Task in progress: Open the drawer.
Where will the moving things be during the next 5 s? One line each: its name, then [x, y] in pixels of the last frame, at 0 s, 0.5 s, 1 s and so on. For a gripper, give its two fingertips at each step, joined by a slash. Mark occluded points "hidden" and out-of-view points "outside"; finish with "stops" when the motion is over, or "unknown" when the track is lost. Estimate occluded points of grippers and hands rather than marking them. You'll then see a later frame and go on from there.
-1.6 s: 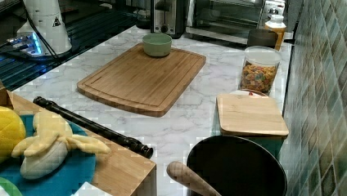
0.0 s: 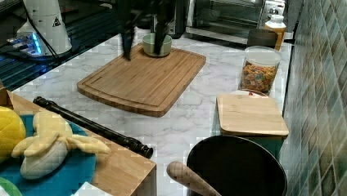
wooden drawer with black handle: [66, 155] [66, 155] [66, 155] [66, 155] [66, 155] [67, 155] [70, 152] [74, 148] [78, 145] [94, 130] [111, 114]
black robot gripper: [127, 60]/[157, 54] [106, 83]/[138, 72] [92, 104]/[126, 89] [90, 115]/[123, 101] [86, 121]/[122, 111] [84, 126]/[121, 118] [86, 125]/[123, 117] [89, 124]/[125, 117] [91, 123]/[127, 116] [111, 107]/[142, 102] [132, 90]/[157, 88]

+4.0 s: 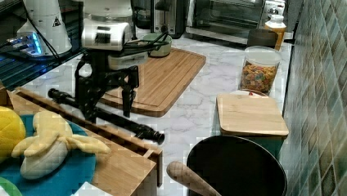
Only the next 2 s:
wooden drawer with black handle: [78, 145] [94, 130] [111, 114] [119, 108] [119, 108]
black robot gripper: [91, 123]/[127, 116] [111, 107]/[142, 102] [132, 90]/[157, 88] [140, 83]/[163, 83] [141, 82]/[164, 83]

